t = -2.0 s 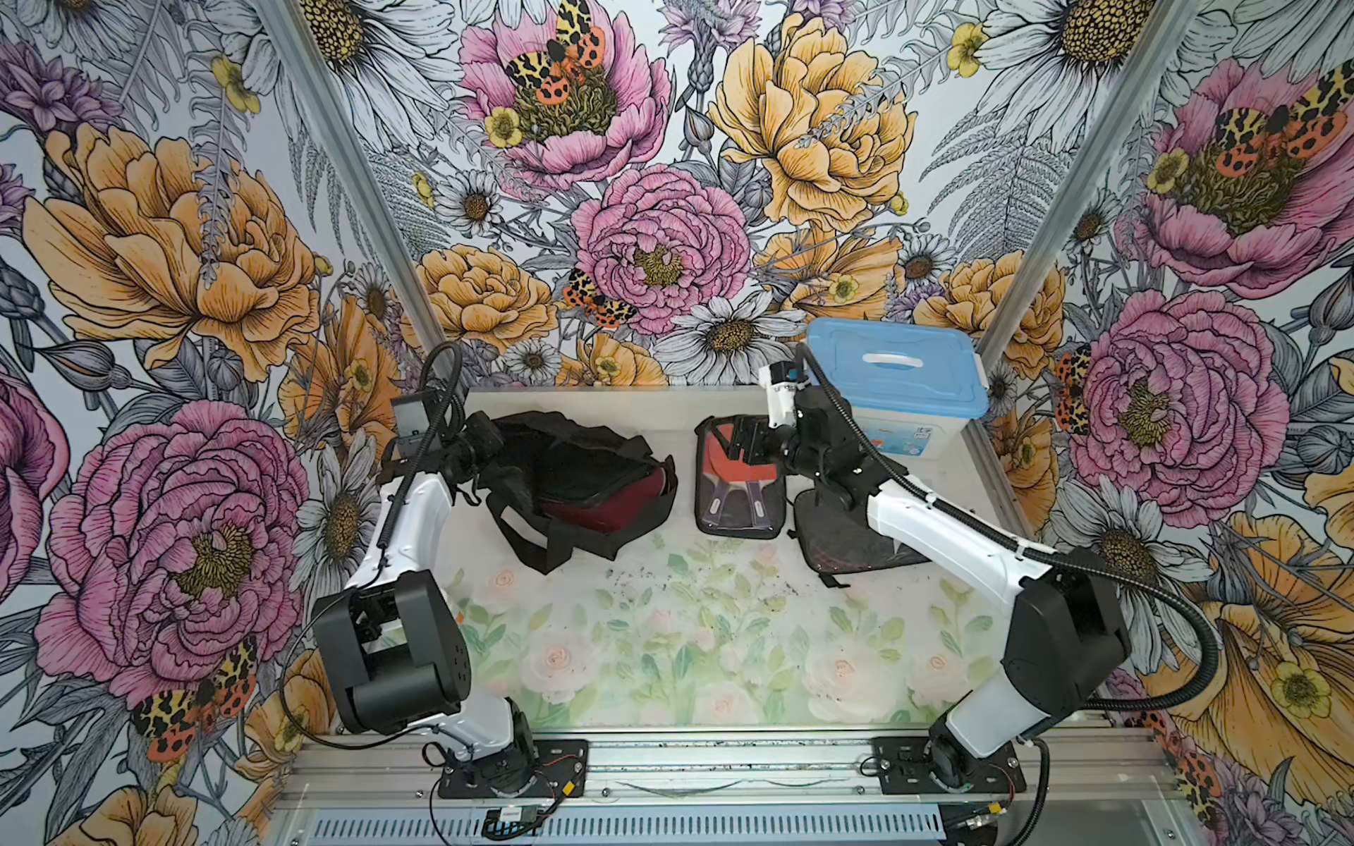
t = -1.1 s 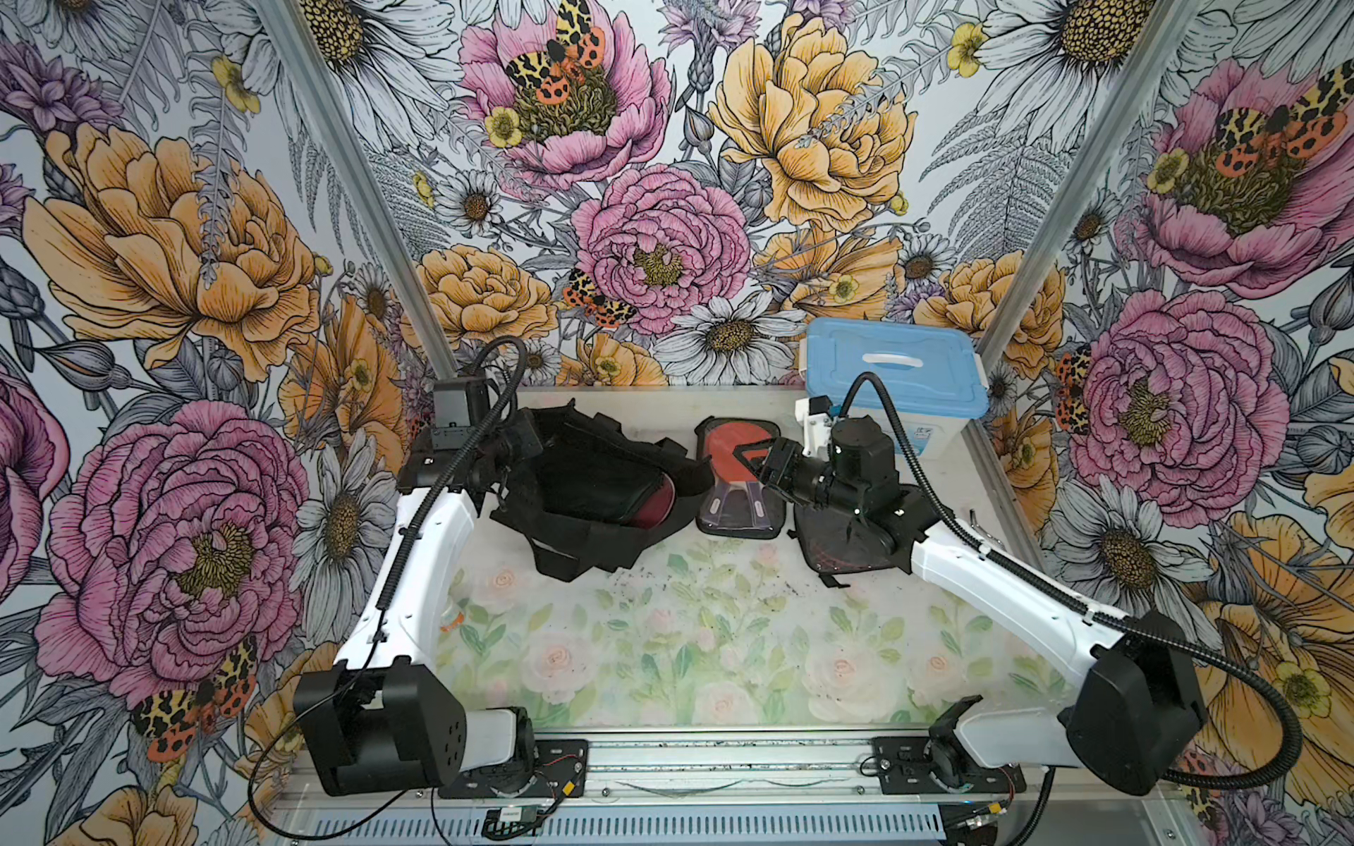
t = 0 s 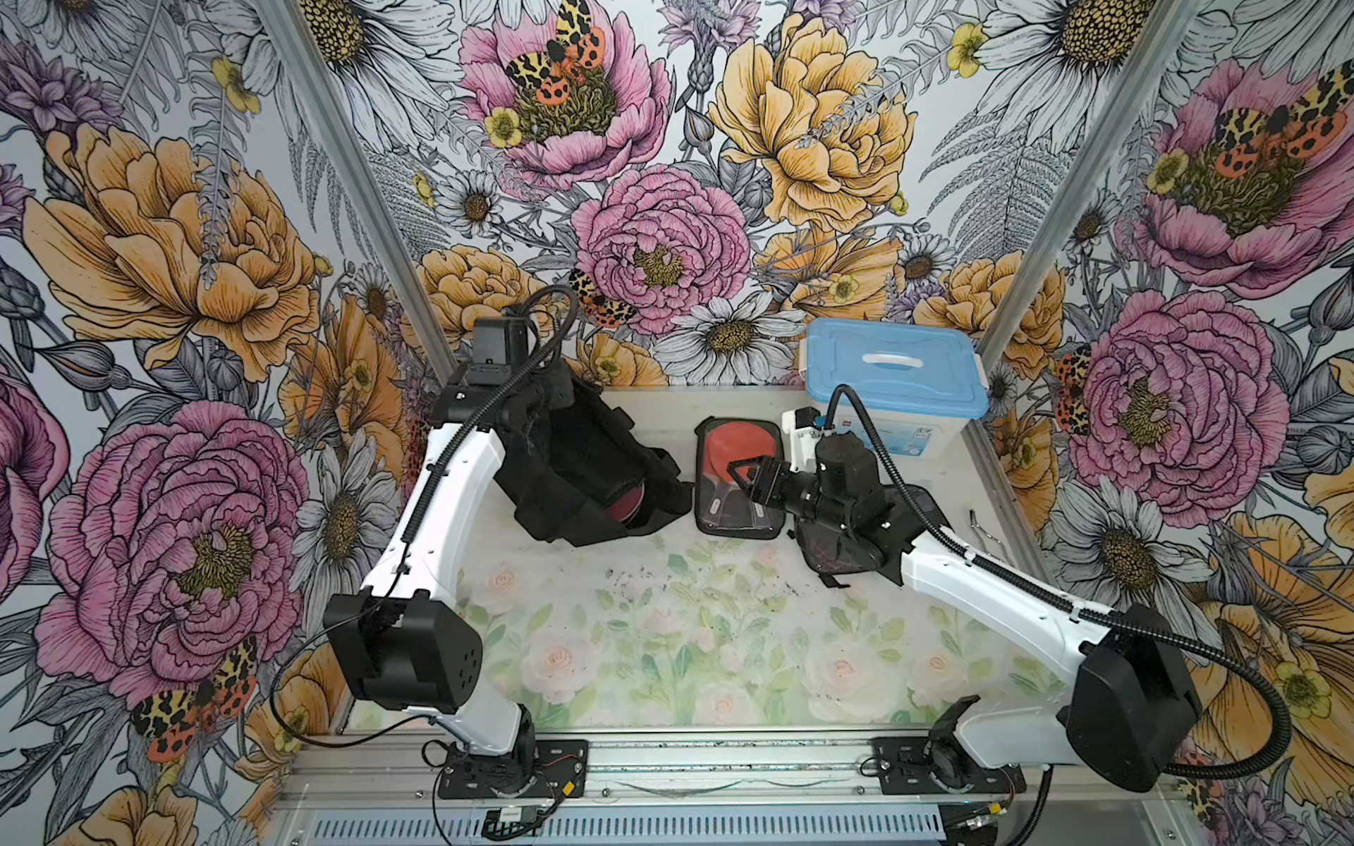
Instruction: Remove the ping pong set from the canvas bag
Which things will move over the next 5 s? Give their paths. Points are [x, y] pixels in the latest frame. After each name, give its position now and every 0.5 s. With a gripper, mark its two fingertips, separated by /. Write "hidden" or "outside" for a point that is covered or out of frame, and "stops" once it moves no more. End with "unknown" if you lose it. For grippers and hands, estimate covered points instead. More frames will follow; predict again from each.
black canvas bag: [582, 463] [603, 480] [601, 494] [599, 494] [599, 493] [599, 491] [595, 489] [587, 489] [580, 487] stops
clear ping pong set pouch with red paddles: [592, 470] [605, 484] [607, 497] [604, 497] [603, 500] [603, 501] [602, 500] [599, 493] [596, 481] [607, 463] [660, 442]
maroon paddle case: [605, 489] [616, 505] [610, 516] [604, 520] [601, 522] [599, 524] [597, 525] [595, 523] [592, 519] [590, 513] [586, 505]
robot's left gripper: [559, 379]/[559, 379] [580, 404]/[580, 404] [588, 440]/[589, 440] [587, 449]/[587, 449] [591, 448]/[591, 448] [593, 450]/[593, 450] [585, 449]/[585, 448] [569, 447]/[570, 447] [555, 444]/[555, 443] [536, 440]/[536, 439] [515, 438]/[516, 438]
robot's right gripper: [728, 467]/[746, 473] [697, 493]/[714, 493] [663, 542]/[683, 538] [627, 530]/[648, 535] [619, 523]/[642, 538] [602, 507]/[621, 527] [600, 500]/[605, 505] [597, 491]/[598, 491] [598, 480]/[599, 480] [620, 463]/[621, 463] [690, 435]/[691, 435]

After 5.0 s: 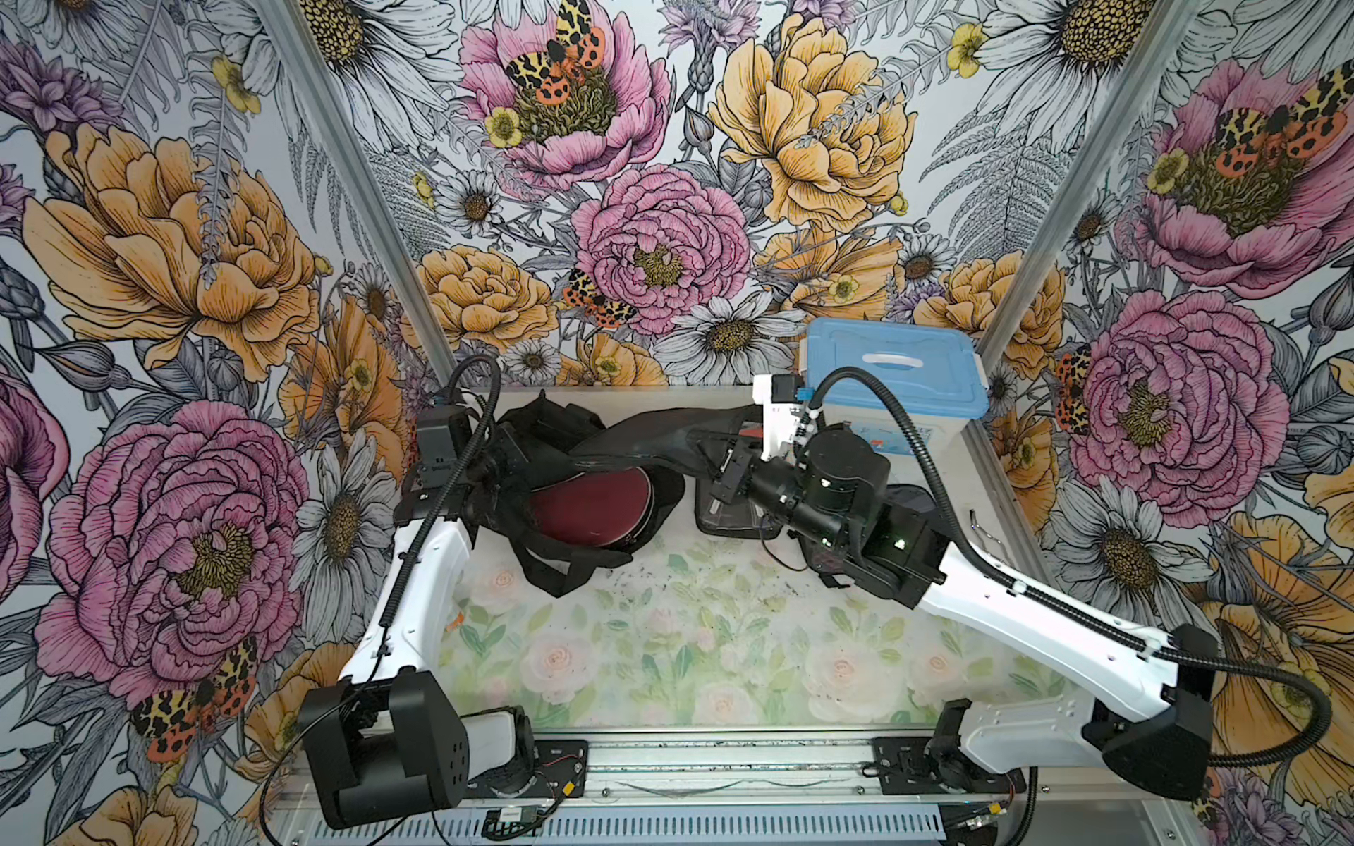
black canvas bag: [575, 482] [569, 478] [569, 472] [567, 472] [565, 472] [563, 472] [557, 472] [553, 470] stops
clear ping pong set pouch with red paddles: [660, 442] [757, 495] [808, 550] [793, 571] [768, 567] [730, 563] [709, 559] [694, 562] [688, 564] [689, 569] [702, 582]
robot's left gripper: [515, 438]/[516, 438] [513, 425]/[513, 424] [511, 410]/[512, 410] [507, 410]/[508, 410] [504, 412]/[504, 411] [500, 413]/[500, 413] [491, 412]/[491, 412] [481, 414]/[481, 414] stops
robot's right gripper: [690, 435]/[691, 435] [780, 486]/[781, 486] [812, 549]/[814, 548] [795, 567]/[796, 565] [772, 574]/[774, 573] [720, 582]/[722, 580] [687, 586]/[689, 585] [669, 593]/[670, 592] [663, 595]/[664, 594] [664, 599]/[666, 598] [688, 635]/[690, 634]

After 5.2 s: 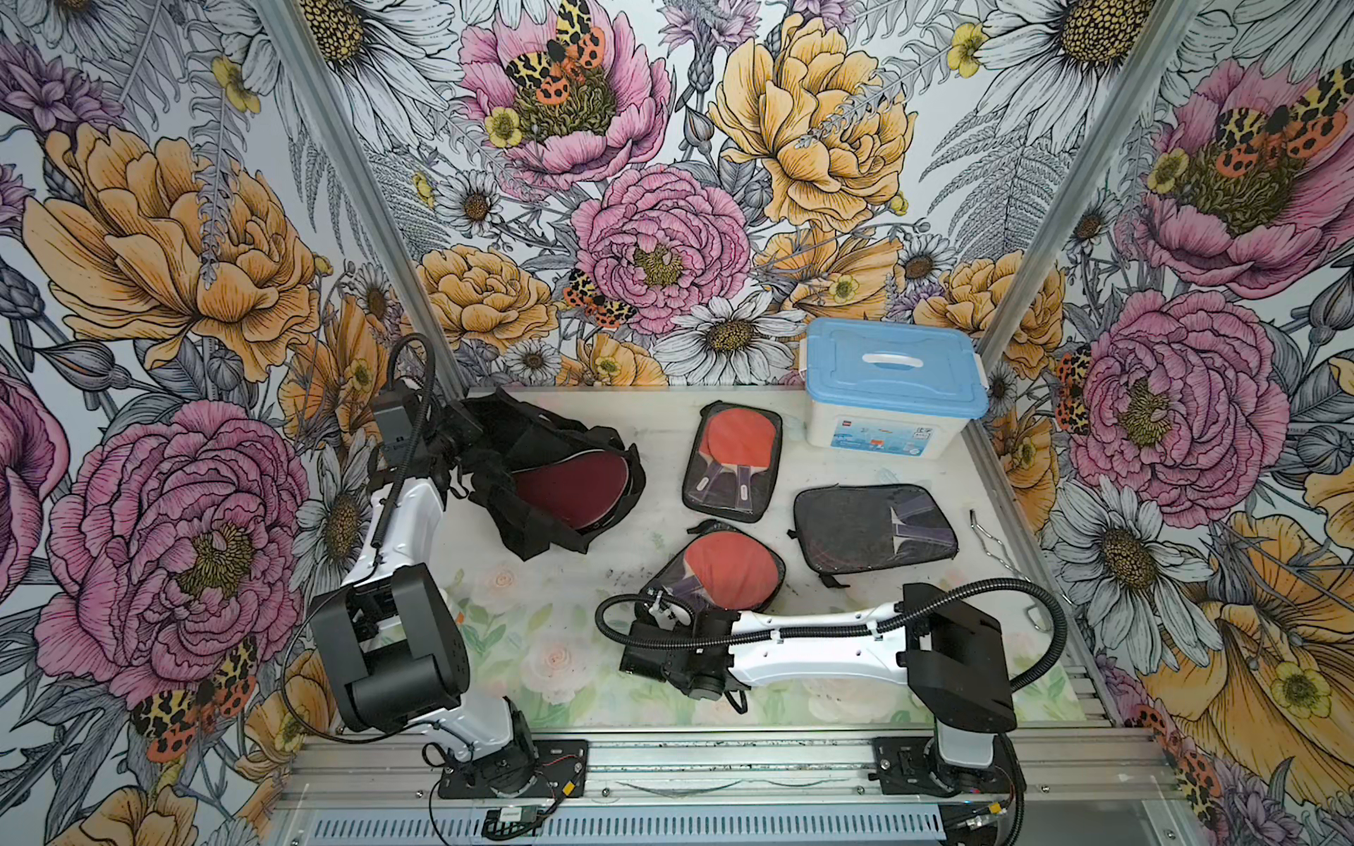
black canvas bag: [546, 470] [548, 470] [549, 470] [556, 471] [585, 481] [596, 490] [606, 501] [615, 513] stops
clear ping pong set pouch with red paddles: [709, 588] [738, 600] stops
maroon paddle case: [567, 489] [569, 489] [570, 489] [576, 491] [592, 494] [607, 503] [615, 510] stops
robot's left gripper: [472, 417]/[472, 416] [476, 416]/[476, 416] [478, 416]/[478, 415] [499, 412]/[499, 411] [546, 401]/[547, 401] [568, 415]/[568, 415] [575, 442]/[576, 442] [573, 454]/[573, 454] [578, 456]/[579, 456] stops
robot's right gripper: [696, 639]/[697, 638] [722, 653]/[727, 648] [675, 655]/[712, 622] [650, 530]/[695, 513] [617, 486]/[656, 478] [632, 545]/[667, 530] [629, 551]/[668, 540] [635, 533]/[679, 536] [639, 524]/[683, 538] [635, 518]/[671, 531] [632, 518]/[656, 523]

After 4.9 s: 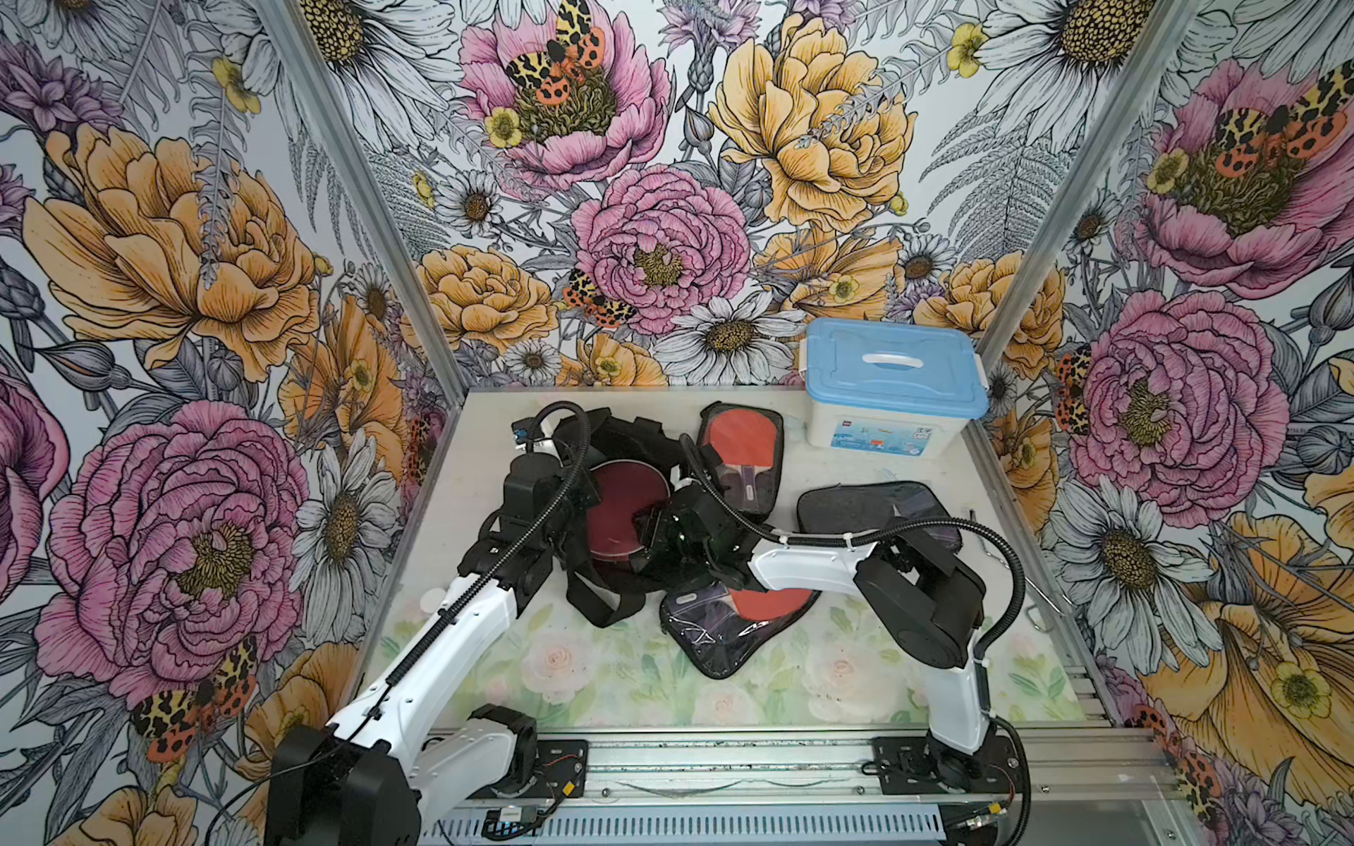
black canvas bag: [624, 512] [621, 509] [616, 508] [605, 506] [596, 498] stops
maroon paddle case: [624, 510] [617, 505] [610, 496] [599, 490] [609, 488] [620, 489] [630, 494] stops
robot's left gripper: [583, 460]/[583, 460] [582, 458]/[582, 458] [579, 457]/[579, 457] [564, 453]/[564, 453] [542, 452]/[542, 452] [528, 441]/[528, 441] stops
robot's right gripper: [632, 517]/[658, 522] [638, 523]/[644, 524] [638, 514]/[640, 514] [607, 493]/[609, 492] [633, 477]/[634, 476] [625, 407]/[626, 406] [611, 403]/[612, 403] [629, 441]/[663, 428] [647, 463]/[680, 450] [649, 482]/[681, 471] [635, 479]/[663, 467]

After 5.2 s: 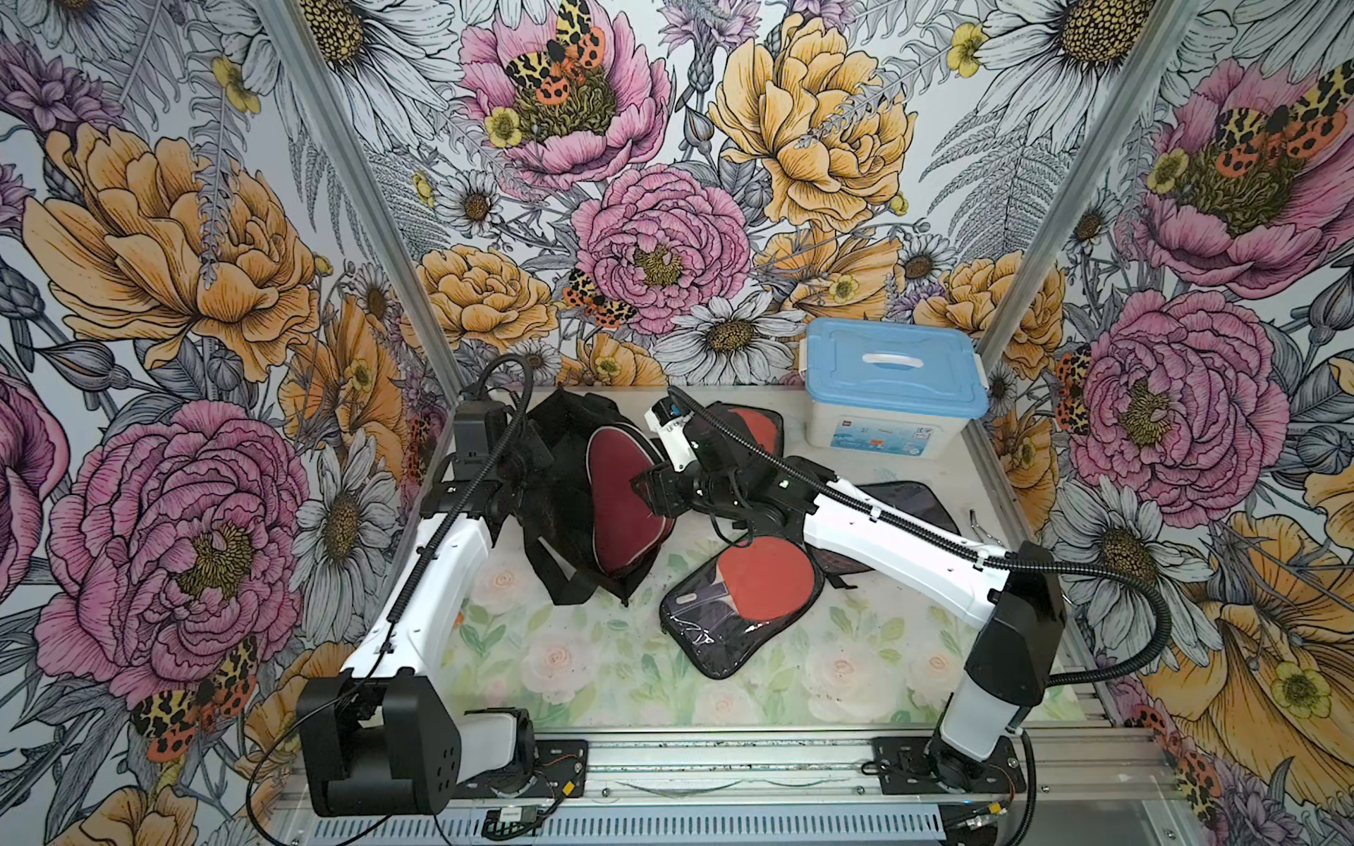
maroon paddle case: [628, 497] [616, 498] [600, 494] [587, 490] [584, 489] [583, 489] [581, 489] [584, 489] [585, 489] [587, 489] [596, 473]
robot's right gripper: [631, 485]/[659, 471] [621, 490]/[648, 474] [606, 500]/[629, 487] [600, 471]/[603, 470] [601, 472]/[604, 470] [592, 466]/[595, 465] [573, 458]/[604, 448] [578, 468]/[618, 460] [580, 473]/[617, 467] [577, 463]/[584, 461] [585, 462]/[596, 457]

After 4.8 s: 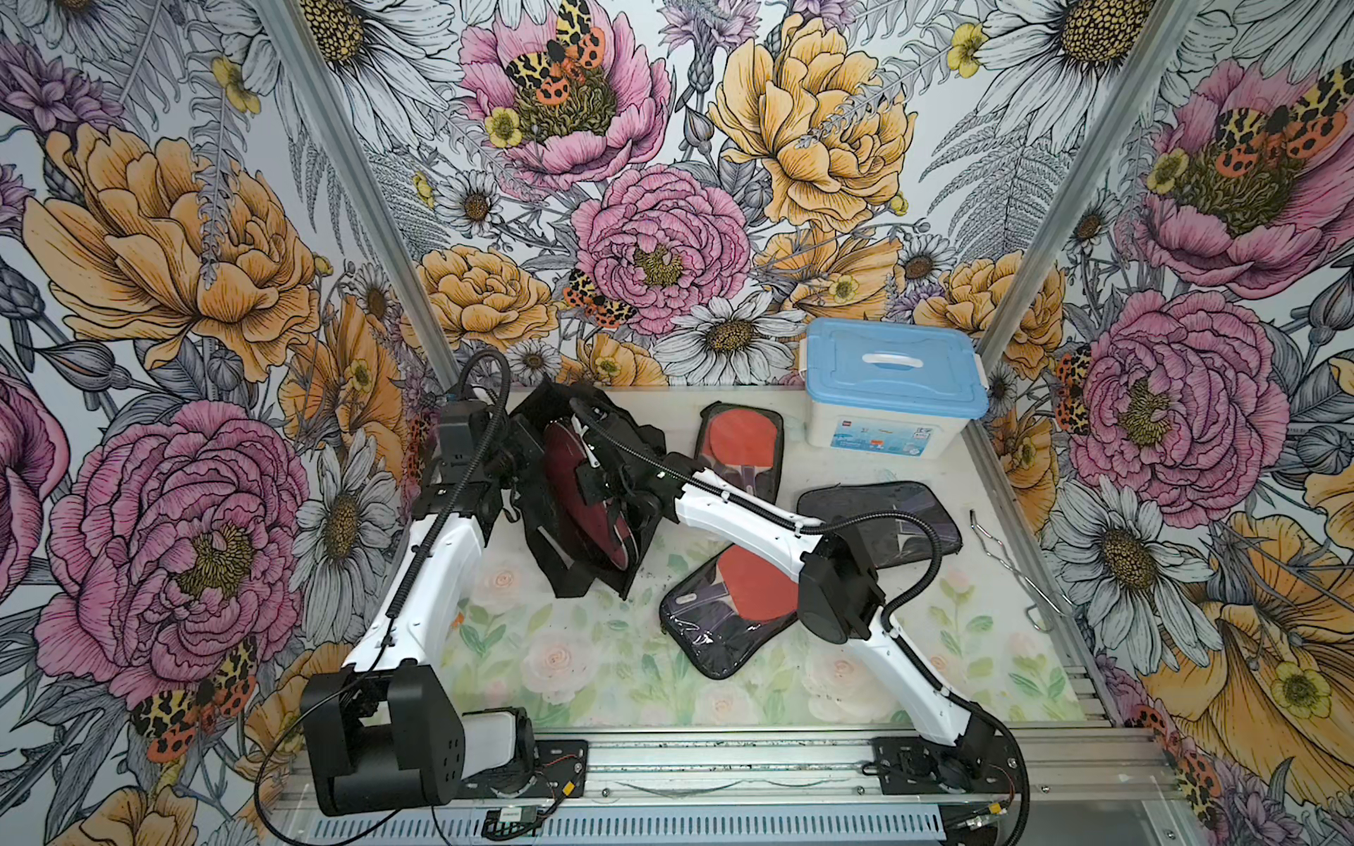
black canvas bag: [580, 484] [566, 476] [547, 451] [532, 427] [517, 433] [508, 432] [505, 431] [509, 430] [516, 427] [528, 430] [539, 440]
maroon paddle case: [590, 493] [604, 443] [652, 424] [650, 462] [634, 501] [620, 496] [615, 498] [622, 510] stops
robot's left gripper: [531, 430]/[531, 430] [519, 425]/[520, 424] [482, 405]/[482, 405] [461, 385]/[461, 385] [462, 384]/[462, 384] [455, 385]/[455, 385] [460, 384]/[461, 383] [467, 384]/[467, 383] [481, 373]/[482, 372] [486, 383]/[520, 364] [499, 399]/[550, 383]
robot's right gripper: [577, 470]/[587, 466] [600, 425]/[612, 419] [657, 406]/[671, 399] [641, 467]/[650, 456] [610, 509]/[614, 497] [592, 503]/[594, 491] [591, 503]/[594, 492] [597, 559]/[608, 515] [588, 502]/[619, 462] [625, 459]/[665, 429] [724, 426]/[773, 405]

